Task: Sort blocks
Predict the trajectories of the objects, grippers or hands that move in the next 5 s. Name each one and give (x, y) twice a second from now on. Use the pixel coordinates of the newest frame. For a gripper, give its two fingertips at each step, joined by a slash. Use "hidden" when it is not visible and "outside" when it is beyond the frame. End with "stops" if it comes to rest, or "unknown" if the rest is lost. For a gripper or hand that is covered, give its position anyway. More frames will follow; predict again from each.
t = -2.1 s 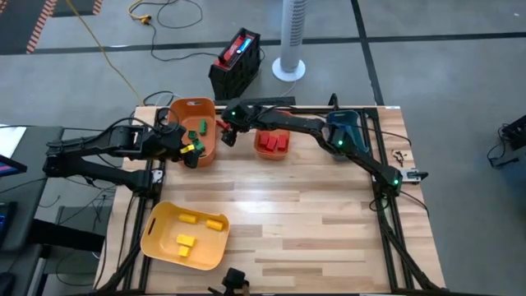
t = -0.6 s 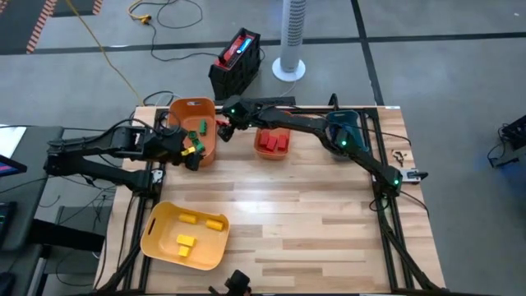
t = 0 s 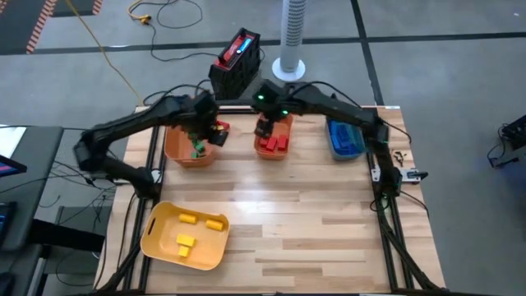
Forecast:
robot's left gripper: (213, 139)/(218, 141) (229, 128)/(234, 131) (224, 129)/(226, 134) (230, 123)/(231, 136) (224, 122)/(226, 135) (224, 123)/(226, 135) (227, 124)/(229, 135) (226, 133)/(229, 144) (222, 129)/(227, 140) stops
robot's right gripper: (259, 126)/(266, 113) (284, 133)/(292, 121) (288, 146)/(295, 134) (286, 152)/(293, 139) stops

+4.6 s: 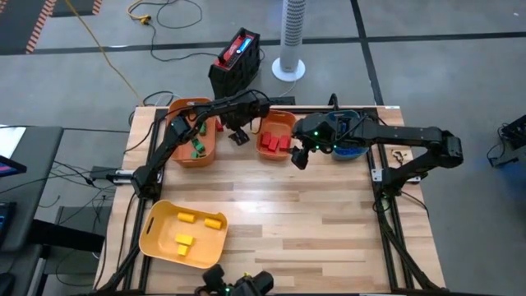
red block: (219, 126) (219, 126) (219, 126) (219, 127) (220, 128) (220, 128) (220, 128) hidden (222, 129) hidden (226, 160)
robot's left gripper: (221, 127)/(227, 137) (223, 129)/(227, 137) (219, 128)/(224, 135) (214, 126)/(219, 134) (215, 126)/(219, 134) (218, 126)/(221, 135) (219, 130)/(222, 138) (216, 130)/(218, 138) (218, 127)/(221, 135) (216, 130)/(219, 138) (227, 147)/(230, 155)

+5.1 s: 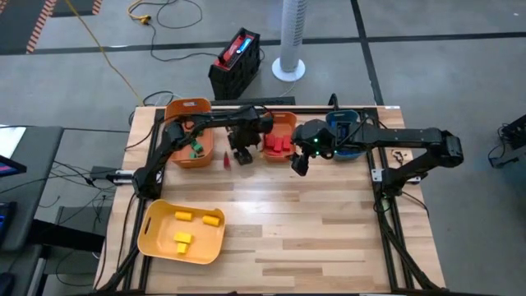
red block: (226, 160) (228, 176) (230, 186) (231, 186) hidden hidden (255, 158) (278, 148) (277, 146) stops
robot's left gripper: (231, 151)/(234, 159) (230, 150)/(232, 159) (227, 171)/(225, 183) (228, 174)/(224, 190) (235, 181)/(231, 195) (233, 186)/(231, 192) (258, 158)/(258, 164) (281, 137)/(282, 142) (278, 139)/(283, 149) (274, 134)/(278, 146) (248, 145)/(250, 159)
robot's right gripper: (285, 157)/(292, 143) (285, 157)/(292, 143) (285, 157)/(291, 143) (286, 153)/(293, 139) (289, 150)/(297, 137) (295, 148)/(302, 135) (299, 139)/(308, 128) (308, 133)/(320, 124) (310, 135)/(322, 125) (310, 133)/(322, 124) (310, 152)/(318, 143)

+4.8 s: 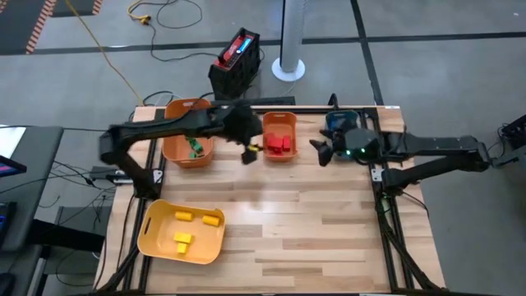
robot's left gripper: (263, 134)/(266, 148) (223, 160)/(226, 172) (212, 169)/(214, 177) (210, 170)/(212, 174) (212, 178)/(212, 179) stops
robot's right gripper: (309, 140)/(320, 131) (315, 159)/(321, 153) (325, 156)/(330, 152) (326, 157)/(332, 152) (323, 160)/(330, 153) (321, 158)/(327, 152) (320, 167)/(326, 159) stops

